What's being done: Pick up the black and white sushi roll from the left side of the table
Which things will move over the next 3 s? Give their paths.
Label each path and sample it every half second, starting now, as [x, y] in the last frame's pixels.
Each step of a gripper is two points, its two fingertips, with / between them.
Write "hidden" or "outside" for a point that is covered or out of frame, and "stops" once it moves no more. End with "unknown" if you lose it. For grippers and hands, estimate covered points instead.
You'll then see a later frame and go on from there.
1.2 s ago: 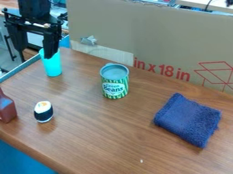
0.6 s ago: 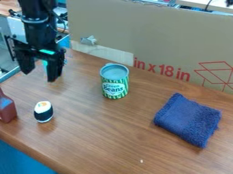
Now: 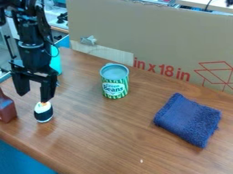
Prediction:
black and white sushi roll: [43, 112] [43, 112] [40, 111] [49, 97] [94, 79] [132, 130] [149, 170]
black robot gripper: [22, 95]/[45, 102] [26, 103]/[48, 109] [26, 111]/[46, 117] [39, 100]/[56, 106] [84, 82]/[99, 90] [121, 130]/[136, 142] [137, 169]/[153, 173]

